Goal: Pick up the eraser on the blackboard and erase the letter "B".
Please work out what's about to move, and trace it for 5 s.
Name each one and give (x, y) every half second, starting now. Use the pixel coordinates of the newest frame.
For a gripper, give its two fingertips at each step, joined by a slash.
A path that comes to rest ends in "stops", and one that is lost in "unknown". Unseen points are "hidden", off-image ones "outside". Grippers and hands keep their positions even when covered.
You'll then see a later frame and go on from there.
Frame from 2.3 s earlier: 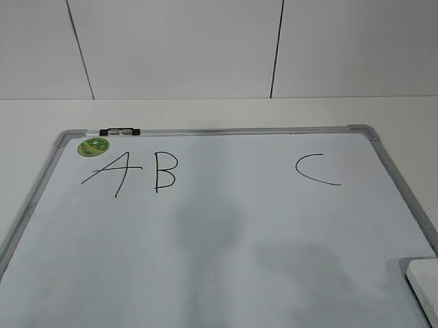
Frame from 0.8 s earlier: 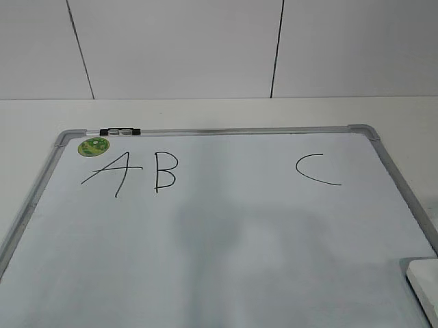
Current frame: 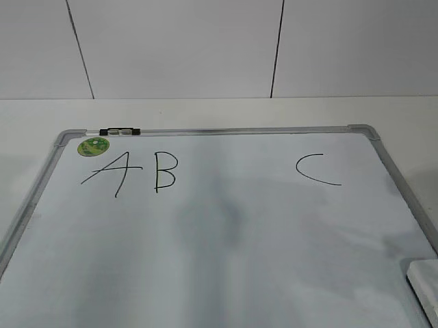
left gripper: outside outside outside (2, 215)/(0, 213) (21, 213)/(1, 214) (24, 216)/(6, 217) (26, 220)/(12, 219) (25, 220)/(16, 219) stops

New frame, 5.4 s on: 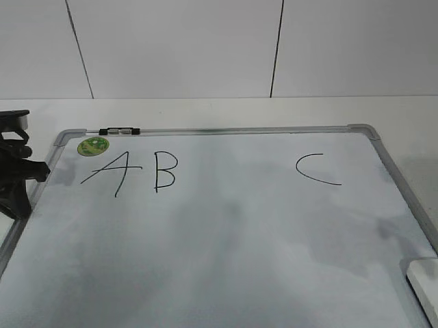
white eraser: (430, 290) (430, 290) (430, 290) (430, 290) (431, 290) (426, 268) (402, 225) (295, 160) (216, 149) (207, 167) (200, 173)
right gripper: outside outside outside (426, 321)/(437, 311) (426, 321)/(437, 311) (415, 288)/(437, 276) (382, 232)/(422, 217) (271, 165)/(319, 153) (191, 152)/(234, 139) (184, 172)/(225, 156) (177, 178)/(217, 160)

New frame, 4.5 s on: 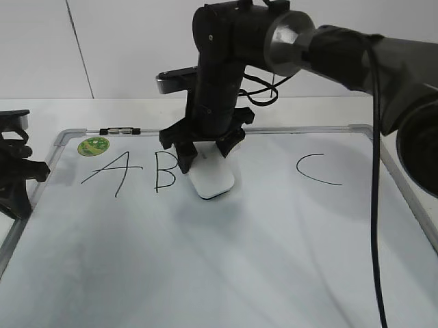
white eraser: (207, 168) (200, 173) (195, 175) (192, 176) (192, 176) (192, 176) (194, 176) (187, 180) (179, 184) (191, 176) (206, 167)
right gripper: (184, 173)/(224, 157) (177, 178)/(217, 160) (173, 179)/(212, 162) (170, 178)/(208, 161) (170, 179)/(208, 161) (172, 183)/(210, 162) (174, 184)/(212, 162) (169, 191)/(205, 165) (163, 199)/(196, 169) (174, 189)/(209, 163) (187, 177)/(223, 156)

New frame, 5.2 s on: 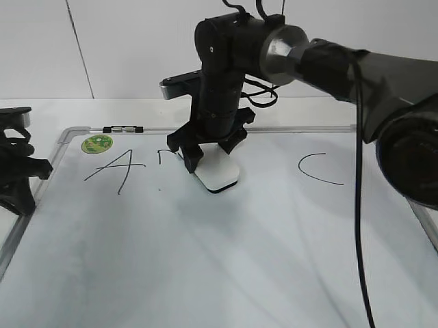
white eraser: (210, 164) (204, 148) (195, 153) (183, 165) (181, 165) (198, 156) (183, 164) (179, 166) (179, 166) (184, 163) (202, 154)
right gripper: (191, 173)/(228, 154) (184, 155)/(222, 138) (175, 160)/(212, 141) (162, 174)/(199, 152) (162, 174)/(197, 151) (179, 165)/(214, 142) (164, 173)/(200, 149) (161, 174)/(197, 151) (161, 174)/(197, 152) (166, 171)/(203, 151) (183, 160)/(221, 144)

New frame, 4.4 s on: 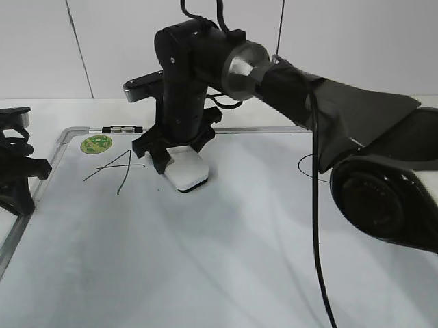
white eraser: (179, 166) (197, 157) (208, 142) (197, 127) (178, 146) (170, 184) (169, 200) (190, 186) (190, 184) (181, 189) (173, 193)
right gripper: (161, 174)/(198, 152) (178, 163)/(216, 146) (188, 148)/(226, 133) (175, 134)/(216, 117) (155, 155)/(198, 132) (148, 196)/(190, 168) (148, 214)/(188, 185) (169, 197)/(207, 172) (169, 194)/(207, 171) (160, 199)/(199, 175) (151, 203)/(190, 178)

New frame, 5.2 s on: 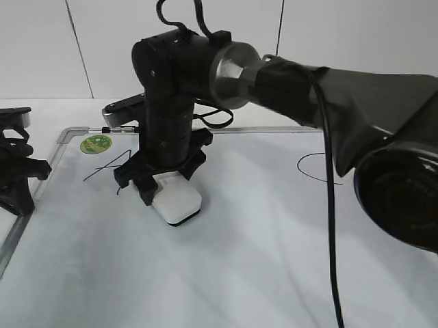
white eraser: (170, 195) (188, 182) (207, 163) (242, 129) (342, 158) (411, 177) (402, 181) (392, 192) stops
right gripper: (148, 205)/(188, 180) (168, 191)/(207, 169) (185, 172)/(225, 153) (218, 135)/(263, 116) (314, 162)/(368, 149) (379, 181)/(437, 171) (377, 185)/(432, 178) (369, 197)/(419, 190) (368, 198)/(418, 190) (370, 190)/(420, 184) (372, 182)/(421, 178)

